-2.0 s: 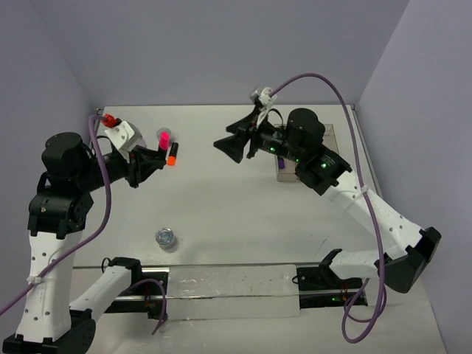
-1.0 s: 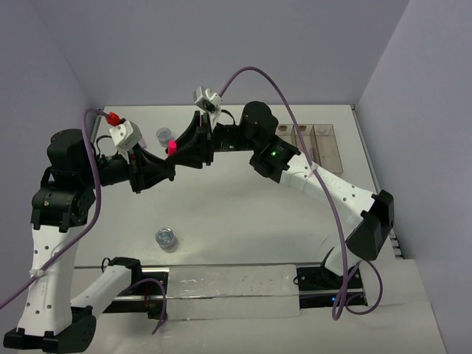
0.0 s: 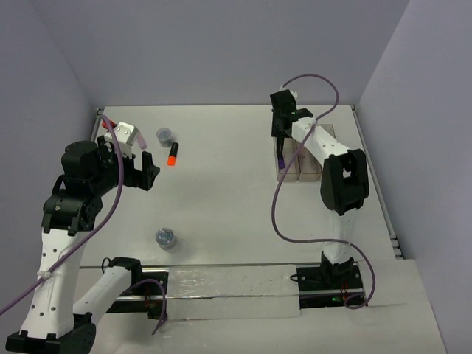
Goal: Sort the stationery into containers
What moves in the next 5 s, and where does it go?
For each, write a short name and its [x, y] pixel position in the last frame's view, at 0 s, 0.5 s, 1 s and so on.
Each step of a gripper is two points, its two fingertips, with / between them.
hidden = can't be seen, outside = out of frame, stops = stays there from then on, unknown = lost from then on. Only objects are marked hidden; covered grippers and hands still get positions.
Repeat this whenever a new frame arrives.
pink and black highlighter: [280, 144] [288, 148] [286, 154] stops
clear jar of blue clips: [166, 238] [166, 238] [166, 238] [166, 238] hidden hidden hidden [308, 114] [325, 126] [327, 137] [325, 139]
left gripper: [145, 151]/[159, 169] [143, 156]/[155, 173] [141, 155]/[151, 173] [131, 147]/[142, 166] [119, 137]/[131, 157] [111, 137]/[124, 156] [112, 141]/[126, 159] [115, 139]/[129, 158] [119, 138]/[131, 157] stops
right gripper: [277, 142]/[283, 142] [282, 145]/[289, 144] [246, 157]/[261, 156] [162, 227]/[191, 240] [138, 247]/[169, 258] [139, 240]/[168, 254] [154, 213]/[179, 232] [260, 138]/[279, 147] [312, 122]/[329, 128] [313, 132]/[333, 139] [312, 134]/[333, 141]

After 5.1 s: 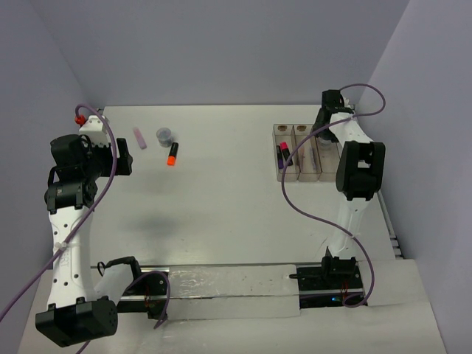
clear jar of pastel clips: [164, 136] [164, 136] [164, 136] [164, 136] [164, 136] [164, 136] hidden hidden hidden hidden [161, 167]
left gripper: [120, 138]/[132, 158] [121, 138]/[133, 158] [122, 135]/[134, 156] [134, 117]/[147, 130] [153, 106]/[166, 103] [158, 121]/[172, 120] [160, 138]/[174, 139] [160, 139]/[173, 140] [160, 141]/[172, 144] [158, 149]/[169, 161] [157, 161]/[167, 180]
right gripper: [312, 134]/[333, 141] [311, 134]/[335, 141] [312, 128]/[337, 137] [308, 117]/[324, 124] [291, 125]/[305, 129] [288, 128]/[301, 131] [288, 128]/[301, 131] [287, 129]/[301, 131] [279, 132]/[289, 137] [247, 143]/[247, 155] [213, 160]/[206, 179]

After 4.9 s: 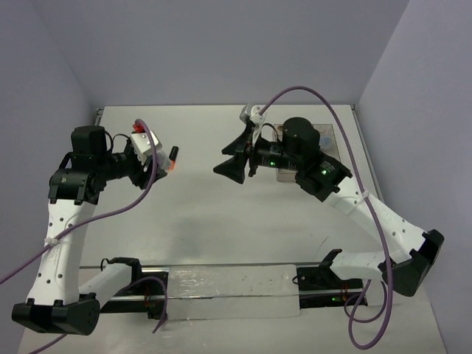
clear jar of pastel clips: [161, 161] [169, 180] [181, 188] [189, 193] [188, 191] [187, 190] [186, 190] [185, 187] [185, 183] [185, 183] [188, 188]
left gripper: [156, 155]/[167, 174] [164, 173]/[173, 193] [177, 180]/[185, 201] [185, 184]/[192, 205] [185, 181]/[192, 202] [184, 180]/[191, 201] [183, 180]/[190, 201] [182, 178]/[189, 199] [182, 174]/[189, 195] [182, 174]/[190, 197] [184, 177]/[191, 203]
right gripper: [222, 151]/[213, 170] [205, 173]/[198, 194] [211, 176]/[204, 197] [211, 178]/[205, 197] [199, 179]/[195, 189] [193, 180]/[189, 185] [192, 182]/[188, 188] [196, 180]/[191, 190] [207, 177]/[198, 192] [209, 171]/[203, 194] [203, 165]/[203, 196]

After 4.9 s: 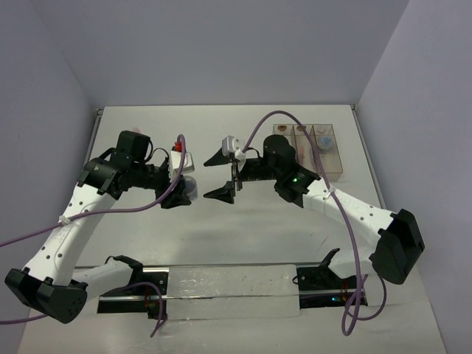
clear jar of pastel clips: [187, 188] [188, 187] [187, 185] [185, 182] [183, 178] [184, 164] [196, 146] [201, 142] stops
left gripper: [184, 177]/[191, 203] [184, 177]/[191, 202] [183, 174]/[190, 197] [181, 172]/[188, 194] [181, 168]/[190, 190] [178, 153]/[192, 178] [172, 143]/[190, 171] [178, 134]/[197, 163] [188, 131]/[204, 162] [194, 132]/[209, 164] [194, 135]/[209, 162]
right gripper: [204, 164]/[204, 195] [199, 170]/[199, 197] [188, 177]/[185, 184] [186, 178]/[184, 185] [186, 176]/[185, 185] [187, 163]/[190, 173] [200, 147]/[201, 158] [205, 142]/[206, 153] stops

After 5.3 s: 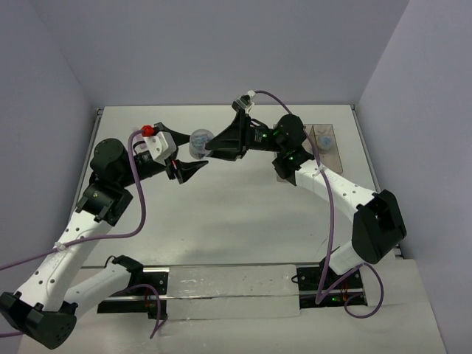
clear jar of pastel clips: [201, 144] [201, 144] [200, 145] [199, 148] [199, 151] [198, 152] [197, 153] [266, 144] [307, 149] [332, 155] [331, 157]
left gripper: [194, 137]/[209, 161] [194, 138]/[207, 159] [193, 139]/[205, 158] [191, 143]/[204, 161] [191, 146]/[204, 164] [190, 147]/[202, 164] [190, 148]/[201, 164] [184, 164]/[199, 171] [179, 169]/[193, 175] stops
right gripper: [205, 145]/[206, 156] [205, 147]/[208, 156] [207, 144]/[211, 150] [199, 143]/[211, 150] [186, 152]/[207, 162] [184, 156]/[205, 165] [185, 158]/[204, 166] [257, 144]/[273, 146] [296, 145]/[314, 150] [320, 148]/[340, 156] [319, 149]/[339, 158]

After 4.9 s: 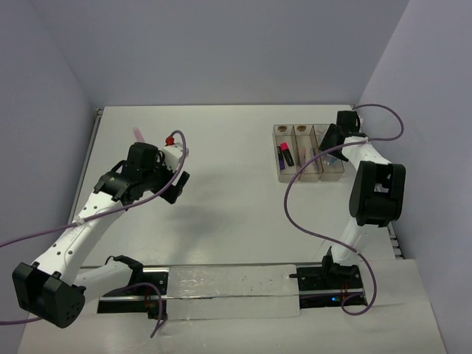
orange and black highlighter: hidden hidden hidden [172, 158] [172, 158] [173, 159] [176, 156] [174, 139] [170, 149] stops
left gripper: [176, 167]/[190, 174] [178, 167]/[191, 174] [177, 162]/[190, 169] [172, 149]/[186, 152] [165, 144]/[181, 145] [166, 152]/[178, 154] [172, 154]/[179, 156] [171, 138]/[176, 146] [168, 150]/[173, 157] stops
right gripper: [319, 149]/[339, 158] [317, 149]/[340, 159] [315, 141]/[335, 151] [301, 138]/[318, 145] [286, 147]/[301, 152] [283, 152]/[297, 157] [271, 151]/[286, 157] [230, 145]/[247, 156] [176, 138]/[195, 151] [164, 141]/[177, 149] [163, 144]/[171, 150]

